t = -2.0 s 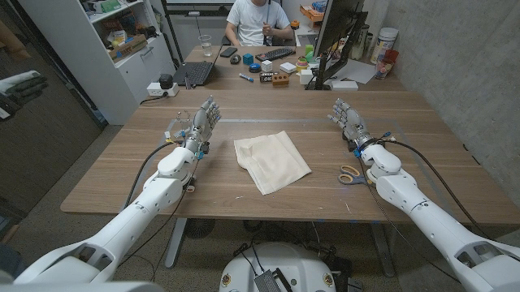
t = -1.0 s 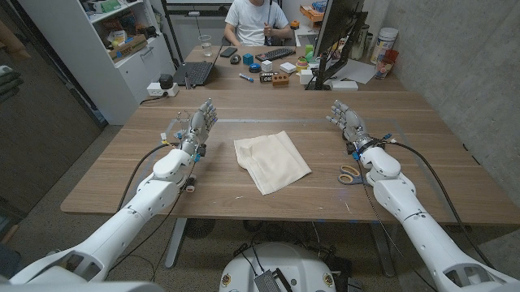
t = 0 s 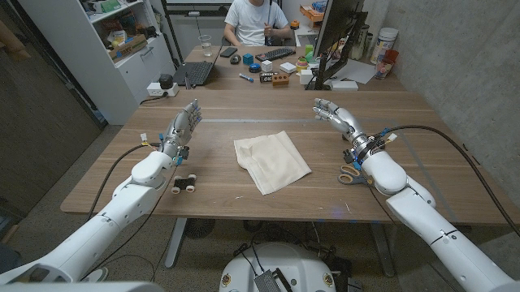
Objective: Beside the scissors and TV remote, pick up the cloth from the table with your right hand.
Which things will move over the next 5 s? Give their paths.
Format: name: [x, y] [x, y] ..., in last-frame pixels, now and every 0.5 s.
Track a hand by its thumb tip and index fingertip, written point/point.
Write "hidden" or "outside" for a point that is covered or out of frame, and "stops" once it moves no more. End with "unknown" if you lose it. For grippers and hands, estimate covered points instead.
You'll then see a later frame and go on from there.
right robot hand: [314, 109]/[316, 99] [306, 115]/[307, 102] [294, 128]/[296, 109] [286, 141]/[286, 116] [283, 151]/[280, 122] [287, 158]/[282, 129] [292, 162]/[284, 133] [297, 168]/[288, 139] [301, 175]/[290, 146] [302, 176]/[291, 149] [301, 181]/[289, 154]

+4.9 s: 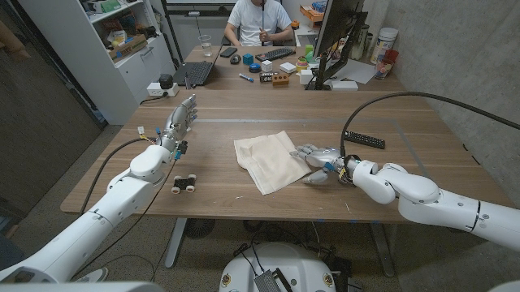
cream cloth: [271, 161] [271, 161] [271, 161] [269, 159] [269, 159] [271, 160] [273, 162] [275, 164] [278, 166] stops
left robot hand: [188, 108]/[194, 95] [189, 109]/[196, 96] [187, 110]/[195, 97] [185, 111]/[192, 98] [183, 110]/[190, 97] [181, 111]/[188, 98] [180, 112]/[186, 98] stops
right robot hand: [301, 181]/[290, 153] [297, 181]/[286, 156] [292, 179]/[281, 156] [289, 174]/[277, 157] [289, 171]/[276, 163] [291, 171]/[279, 166] [294, 171]/[282, 169] [296, 172]/[286, 172] [298, 173]/[289, 174] stops

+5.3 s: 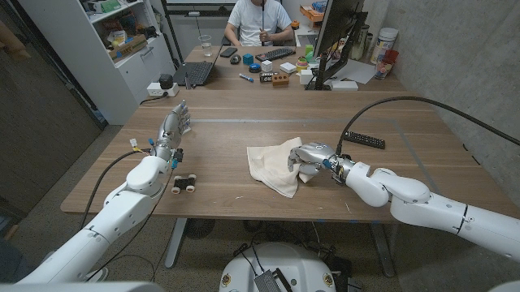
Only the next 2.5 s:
cream cloth: [281, 165] [285, 161] [289, 157] [292, 149] [296, 137] [298, 127]
right robot hand: [299, 168]/[291, 170] [301, 158]/[292, 161] [302, 149]/[293, 151] [304, 137]/[295, 139] [308, 121]/[297, 125] [310, 109]/[300, 113]

